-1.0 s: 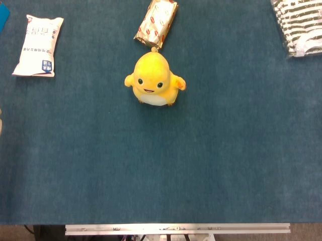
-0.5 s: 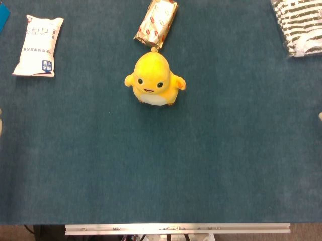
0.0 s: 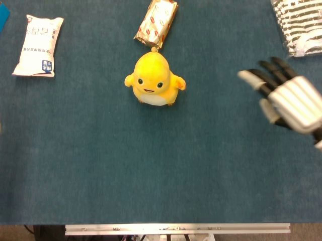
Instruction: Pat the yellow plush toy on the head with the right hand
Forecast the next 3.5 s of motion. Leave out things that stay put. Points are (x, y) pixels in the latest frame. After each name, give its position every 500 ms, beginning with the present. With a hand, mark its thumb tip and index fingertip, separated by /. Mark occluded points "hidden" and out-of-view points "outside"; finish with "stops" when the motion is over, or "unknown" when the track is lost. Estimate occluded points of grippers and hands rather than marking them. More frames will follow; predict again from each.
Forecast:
right robot hand: (262, 101)/(240, 74) (203, 94)/(170, 70) (177, 87)/(143, 65) (168, 89)/(135, 70) (163, 86)/(129, 65) (166, 88)/(134, 69) (191, 71)/(165, 44) (286, 99)/(290, 50)

